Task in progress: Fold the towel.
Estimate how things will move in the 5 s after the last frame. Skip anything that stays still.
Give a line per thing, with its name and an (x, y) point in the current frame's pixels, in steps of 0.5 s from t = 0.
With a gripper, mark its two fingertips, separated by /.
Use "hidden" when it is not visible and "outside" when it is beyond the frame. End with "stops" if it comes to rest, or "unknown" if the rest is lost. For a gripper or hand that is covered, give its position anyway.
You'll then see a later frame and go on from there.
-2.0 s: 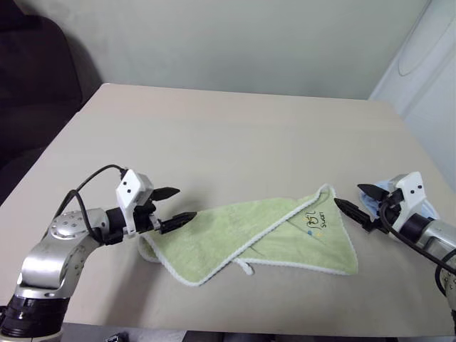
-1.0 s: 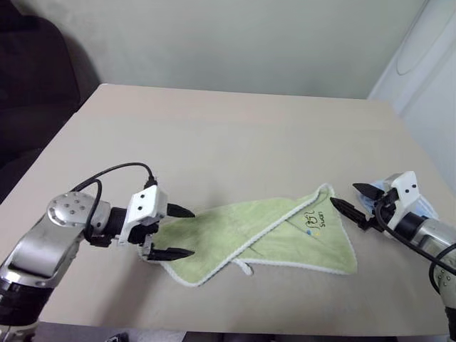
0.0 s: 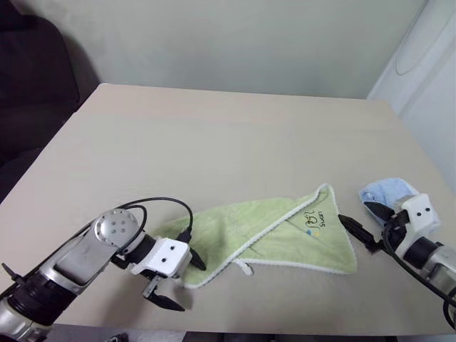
green towel: (253, 236) (253, 236) (253, 236) (256, 234) (254, 233) (252, 232) (253, 230) (253, 230) (255, 231) (255, 231) (261, 200)
left gripper: (206, 269)/(185, 310) (201, 279)/(187, 307) (195, 282)/(193, 287) (199, 248)/(200, 253) (198, 222)/(200, 226) (192, 194)/(196, 197) (190, 191)/(194, 194) (190, 189)/(193, 192) (173, 203)/(176, 207) (168, 209)/(171, 213) (169, 174)/(172, 178)
right gripper: (364, 202)/(338, 214) (363, 202)/(337, 214) (358, 198)/(331, 210) (346, 185)/(323, 201) (334, 182)/(317, 200) (326, 180)/(315, 199) (323, 183)/(318, 189) (328, 187)/(321, 192) (332, 191)/(323, 201) (334, 188)/(325, 197) (350, 162)/(344, 167)

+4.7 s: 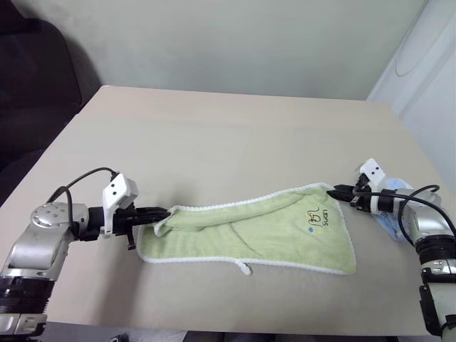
green towel: (255, 231) (264, 179) (273, 128) (272, 149) (264, 203) (262, 201) stops
left gripper: (167, 210)/(171, 214) (170, 150)/(173, 153) (172, 90)/(176, 93) (165, 133)/(169, 136) (159, 195)/(162, 197) (165, 177)/(168, 180) (178, 166)/(181, 169) (179, 168)/(186, 176) (160, 161)/(177, 175) (151, 155)/(172, 167) (184, 164)/(201, 180)
right gripper: (333, 187)/(326, 192) (361, 145)/(355, 150) (390, 104)/(384, 108) (393, 148)/(387, 152) (378, 216)/(372, 220) (370, 200)/(365, 203) (357, 186)/(351, 189) (354, 185)/(344, 192) (367, 181)/(347, 195) (367, 190)/(355, 200) (346, 209)/(353, 222)

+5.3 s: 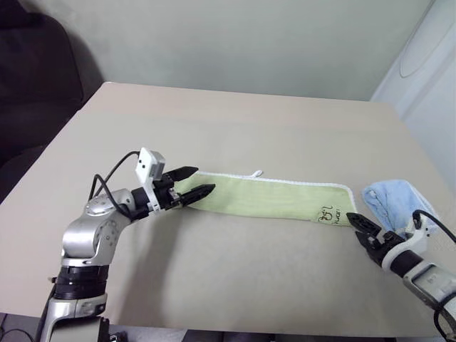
green towel: (261, 197) (252, 197) (256, 198) (268, 199) (262, 201) (252, 200) stops
left gripper: (199, 168)/(215, 185) (202, 170)/(219, 187) (203, 170)/(220, 187) (207, 171)/(224, 188) (210, 171)/(227, 187) (212, 171)/(229, 187) (210, 172)/(227, 189) (211, 171)/(228, 187) (207, 173)/(224, 189) (184, 179)/(203, 188) (198, 194)/(195, 202)
right gripper: (346, 213)/(356, 232) (336, 197)/(342, 222) (332, 203)/(337, 219) (348, 197)/(351, 207) (330, 192)/(333, 197) (275, 201)/(276, 206) (278, 199)/(268, 208) (297, 187)/(287, 192) (279, 197)/(274, 199) (286, 190)/(281, 194) (289, 155)/(284, 160)

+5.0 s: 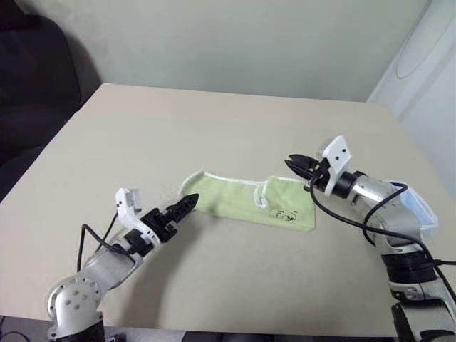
green towel: (251, 200) (251, 200) (247, 200) (245, 200) (243, 200) (242, 200) (243, 199) (245, 197) (256, 186) (278, 194) (278, 198)
left gripper: (198, 194)/(195, 202) (199, 188)/(189, 206) (164, 178)/(158, 189) (165, 181)/(159, 192) (178, 185)/(169, 200) (190, 190)/(178, 208) (184, 180)/(178, 194) (178, 172)/(180, 177) (224, 140)/(223, 145) (313, 180)/(312, 184) (301, 205)/(302, 209)
right gripper: (289, 155)/(284, 160) (284, 155)/(280, 160) (284, 158)/(280, 162) (283, 158)/(279, 163) (282, 159)/(278, 163) (281, 159)/(276, 163) (281, 159)/(277, 163) (281, 158)/(277, 162) (291, 152)/(286, 156) (320, 153)/(314, 156) (325, 154)/(319, 156)

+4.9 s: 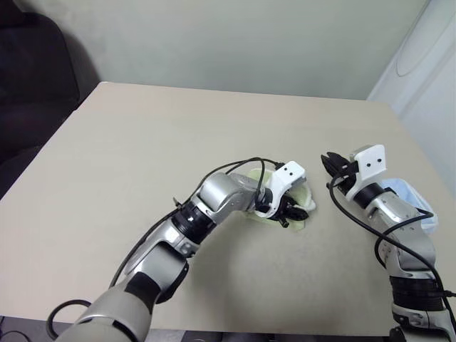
green towel: (278, 198) (277, 200) (279, 200) (280, 201) (280, 201) (280, 201) (281, 201) (287, 202) (283, 198) (246, 167) (128, 162)
left gripper: (309, 214)/(306, 217) (269, 169)/(283, 176) (267, 177)/(272, 181) (269, 194)/(271, 196) (266, 193)/(265, 196) (262, 188)/(258, 192) (264, 186)/(259, 191) (281, 194)/(272, 199) (270, 193)/(268, 196) (234, 160)/(231, 164) (119, 164)/(121, 168)
right gripper: (327, 152)/(321, 155) (319, 159)/(315, 160) (288, 176)/(285, 178) (281, 197)/(278, 199) (296, 194)/(287, 198) (316, 184)/(298, 192) (327, 178)/(303, 187) (322, 176)/(298, 185) (325, 174)/(299, 183) (330, 170)/(304, 177) (325, 164)/(300, 171)

